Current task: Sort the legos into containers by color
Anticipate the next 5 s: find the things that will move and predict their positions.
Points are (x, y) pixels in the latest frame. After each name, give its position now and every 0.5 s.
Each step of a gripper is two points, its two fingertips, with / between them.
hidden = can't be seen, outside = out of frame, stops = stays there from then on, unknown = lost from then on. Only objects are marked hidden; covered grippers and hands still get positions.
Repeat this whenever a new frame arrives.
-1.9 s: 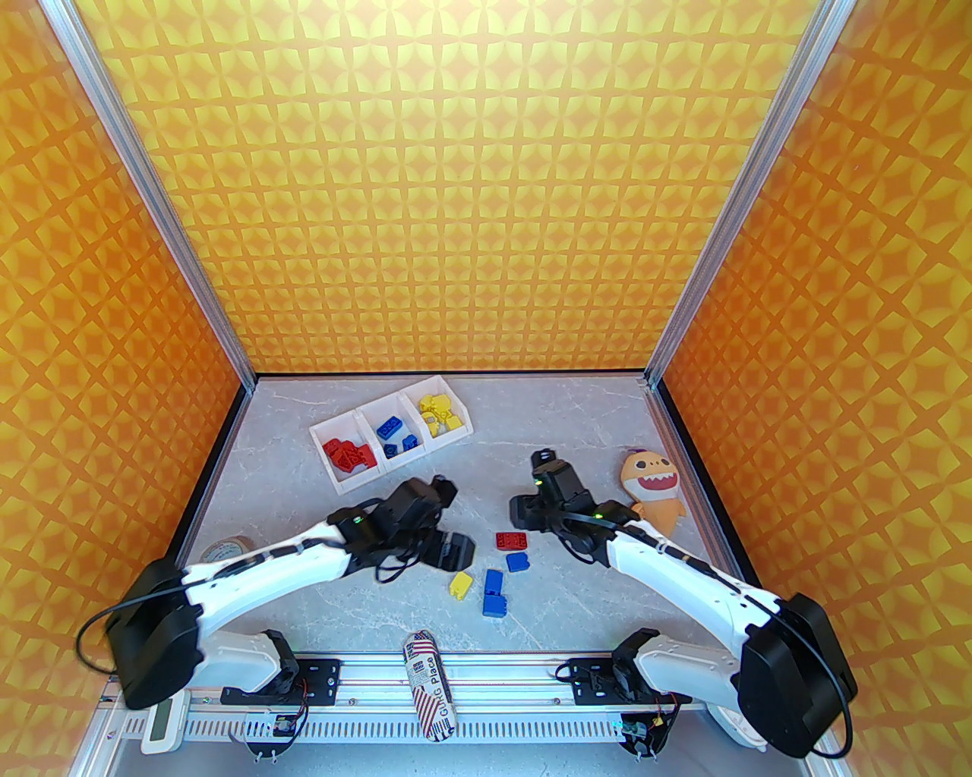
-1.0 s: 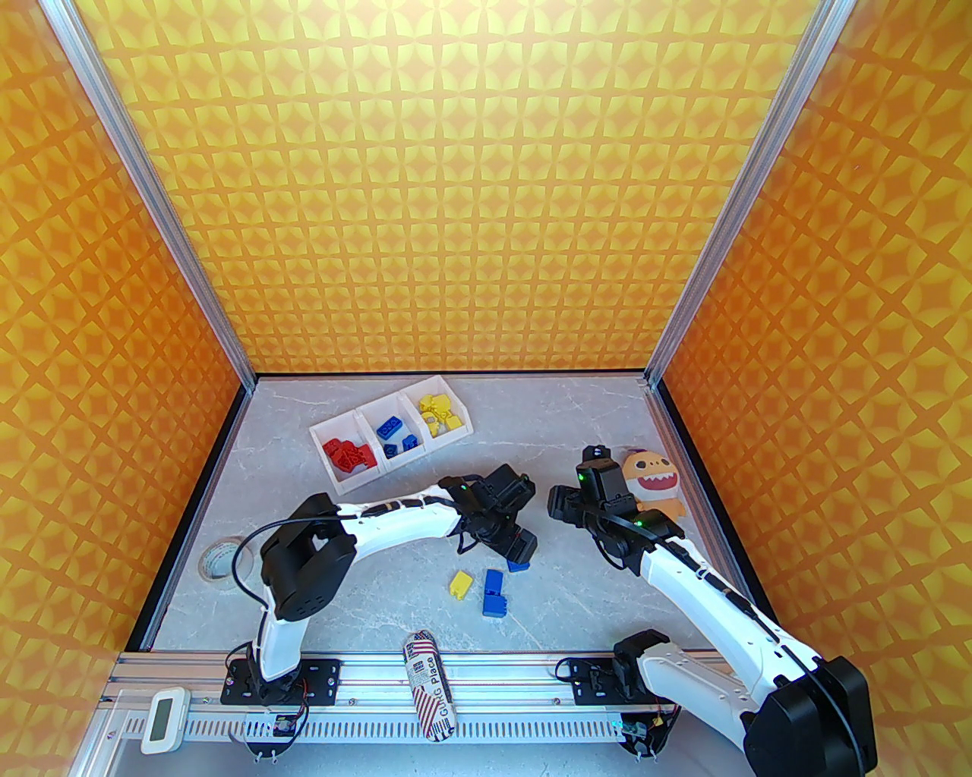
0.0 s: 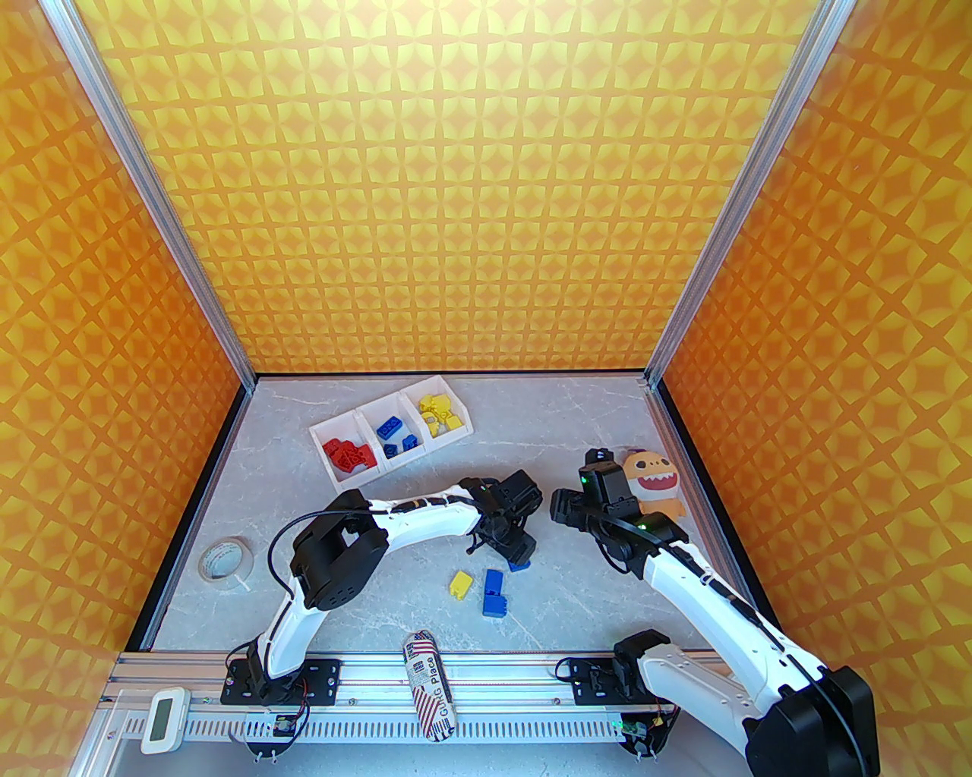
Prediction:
red lego brick: hidden (500, 539) (490, 538) (479, 541) (469, 546) (467, 546) (454, 538) hidden hidden hidden (418, 509)
small blue lego brick: (519, 562) (514, 549) (505, 542) (496, 542) (488, 546) stops
left gripper: (524, 557)/(500, 539) (515, 544)/(493, 531) (504, 538)/(481, 529) (492, 541)/(468, 531) (481, 548)/(457, 536) (476, 546)/(457, 538) (461, 537)/(445, 532) (453, 534)/(434, 529) (453, 539)/(429, 531) (448, 539)/(428, 532) (427, 510)/(410, 506)

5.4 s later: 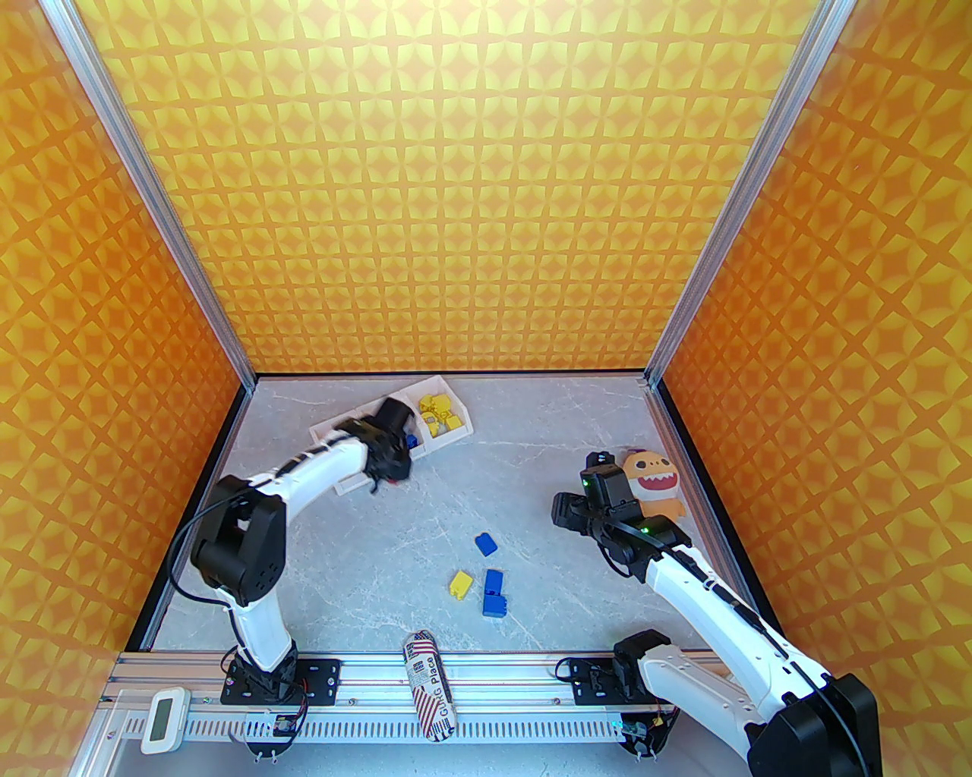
red lego brick: (393, 474) (337, 432) (346, 436) hidden hidden (346, 436) stops
left gripper: (403, 474)/(386, 470) (348, 429)/(330, 429) (355, 419)/(323, 420) (377, 442)/(339, 441) (401, 484)/(363, 479) (394, 500)/(356, 495) (392, 501)/(354, 496) (389, 502)/(351, 498) (385, 504)/(348, 499) (388, 509)/(351, 504) (417, 527)/(379, 520)
right gripper: (559, 508)/(597, 505) (560, 510)/(598, 507) (560, 513)/(598, 510) (544, 520)/(581, 516) (506, 536)/(542, 527) (476, 546)/(507, 532) (481, 550)/(500, 539) (453, 512)/(470, 503) (418, 464)/(434, 457) (400, 429)/(417, 424) (449, 446)/(473, 442)

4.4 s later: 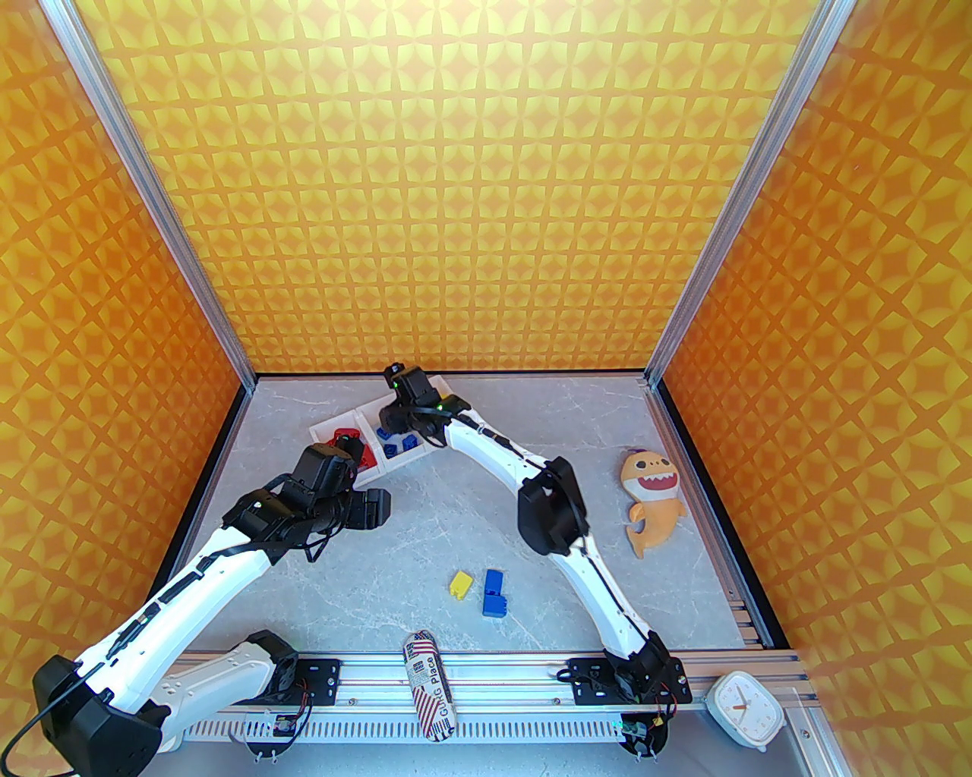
long blue lego brick: (494, 583) (494, 583) (494, 583) (494, 583) (494, 583) (494, 583) (494, 583) (494, 583) (456, 507) (427, 459) (412, 451)
left gripper: (383, 505)/(345, 501) (411, 524)/(374, 517) (439, 542)/(402, 533) (470, 561)/(433, 550) (510, 583)/(473, 571) (509, 589)/(484, 580) (507, 586)/(486, 578) (506, 586)/(488, 580) (467, 509)/(450, 504) (439, 457)/(420, 452) (426, 441)/(402, 438)
right gripper: (390, 425)/(406, 420) (439, 443)/(462, 439) (488, 461)/(518, 457) (530, 476)/(567, 473) (548, 483)/(584, 481) (551, 486)/(588, 484) (551, 486)/(588, 484) (551, 487)/(588, 486) (549, 495)/(587, 493) (539, 509)/(576, 505) (514, 534)/(551, 524)

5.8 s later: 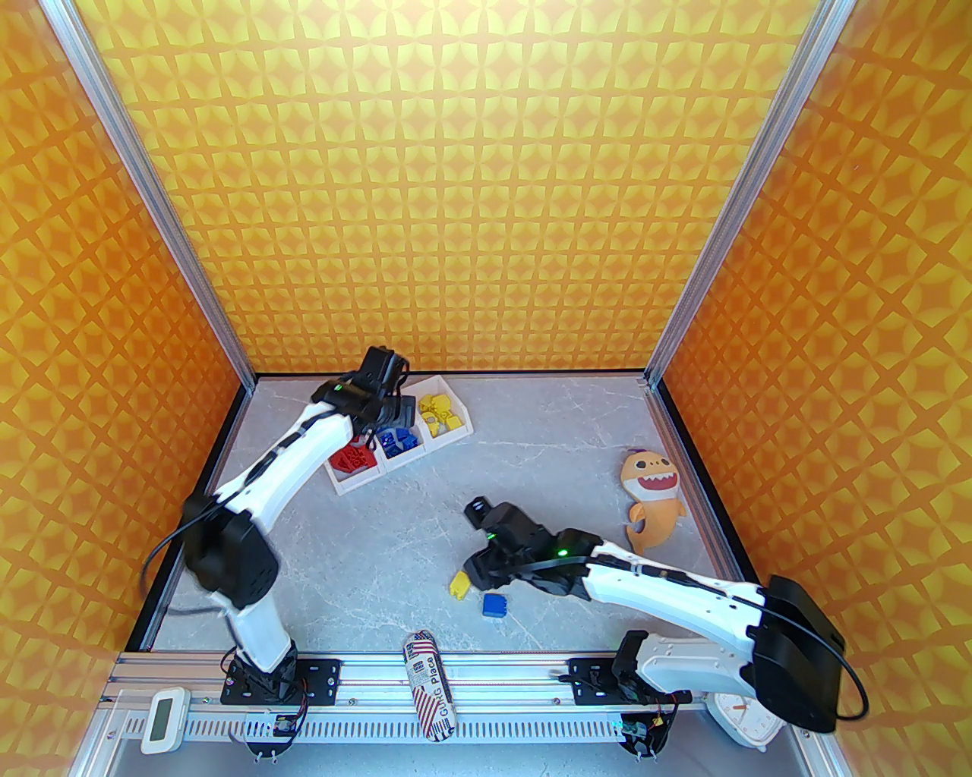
yellow lego brick: (460, 584) hidden hidden hidden hidden hidden hidden (440, 423) stops
left gripper: (407, 416)/(374, 414) (404, 428)/(369, 426) (401, 440)/(365, 437) (397, 450)/(360, 447) (391, 458)/(354, 455) (388, 479)/(351, 474) (398, 499)/(360, 494) (432, 533)/(395, 524) (489, 597)/(454, 579) (515, 622)/(482, 600) (500, 590)/(471, 571)
right gripper: (475, 574)/(510, 554) (467, 583)/(499, 561) (459, 592)/(489, 568) (453, 598)/(478, 575) (451, 573)/(466, 562) (436, 488)/(453, 480) (432, 416)/(451, 411) (435, 408)/(466, 406) (477, 409)/(511, 407) (495, 417)/(530, 416) (499, 427)/(534, 425)

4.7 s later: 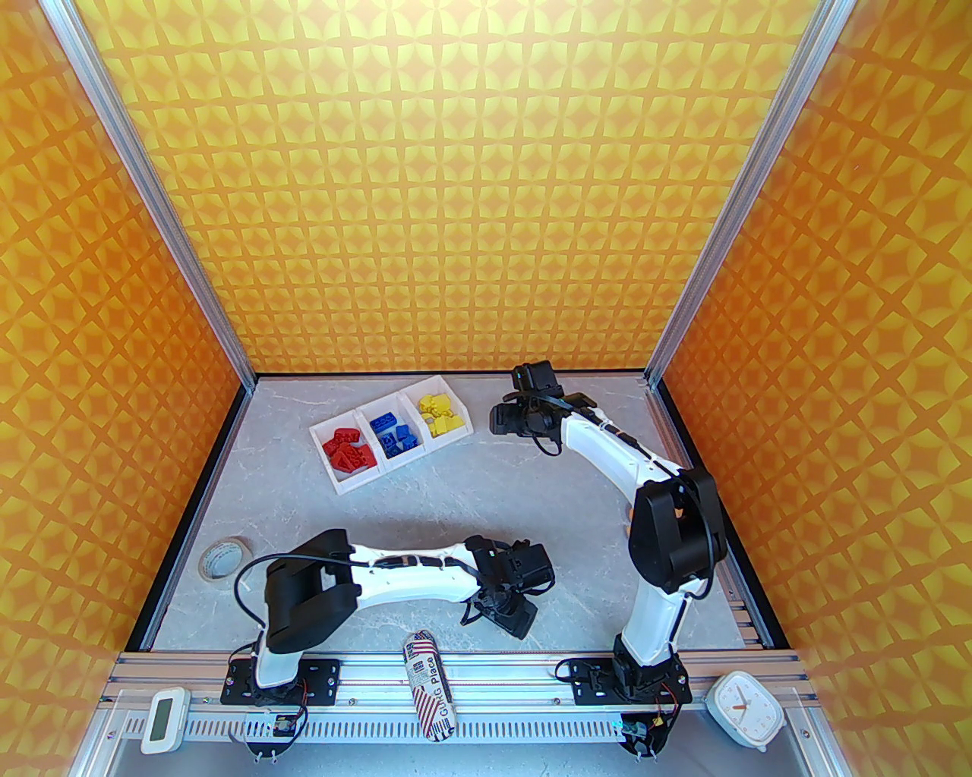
left gripper: (518, 622)/(484, 599) (489, 568)/(462, 552) (460, 513)/(439, 505) (434, 466)/(412, 461) (412, 423)/(383, 421) (378, 405)/(342, 405) (319, 466)/(281, 466) (317, 478)/(279, 481) (323, 472)/(285, 473) stops
right gripper: (497, 422)/(532, 420) (501, 431)/(536, 429) (506, 440)/(540, 437) (510, 452)/(546, 449) (515, 467)/(552, 464) (525, 461)/(562, 460) (595, 469)/(632, 475) (585, 463)/(623, 469) (570, 466)/(607, 468) (560, 467)/(598, 467) (560, 467)/(598, 467)

